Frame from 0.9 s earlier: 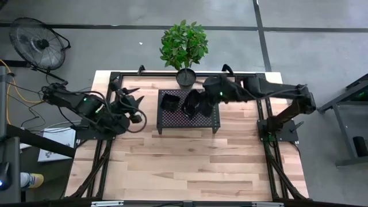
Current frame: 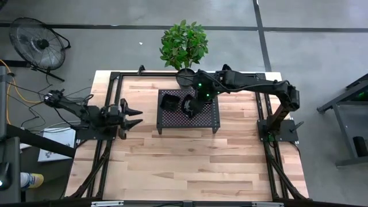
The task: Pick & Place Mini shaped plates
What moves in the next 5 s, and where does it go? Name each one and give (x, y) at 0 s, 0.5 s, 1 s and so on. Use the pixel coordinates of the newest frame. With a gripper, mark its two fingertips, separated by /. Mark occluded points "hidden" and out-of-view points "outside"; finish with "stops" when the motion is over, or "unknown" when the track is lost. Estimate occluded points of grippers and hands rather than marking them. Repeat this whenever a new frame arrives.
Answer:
robot's left gripper: (142, 113)/(142, 120) (140, 121)/(138, 127) (143, 118)/(141, 125) (145, 115)/(144, 121) stops
robot's right gripper: (195, 99)/(195, 99) (195, 98)/(195, 98) (195, 98)/(195, 98) (197, 100)/(197, 100) (195, 102)/(195, 102) (195, 102)/(196, 100) (199, 96)/(202, 93) (209, 100)/(212, 95) (213, 113)/(214, 111) (225, 113)/(225, 113) (235, 111)/(235, 111)

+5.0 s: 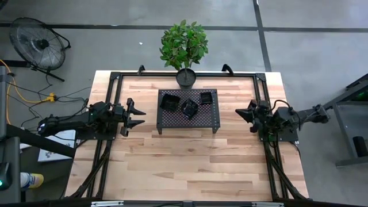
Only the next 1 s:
robot's right gripper: (235, 111)/(235, 111) (234, 112)/(234, 112) (231, 118)/(231, 117)

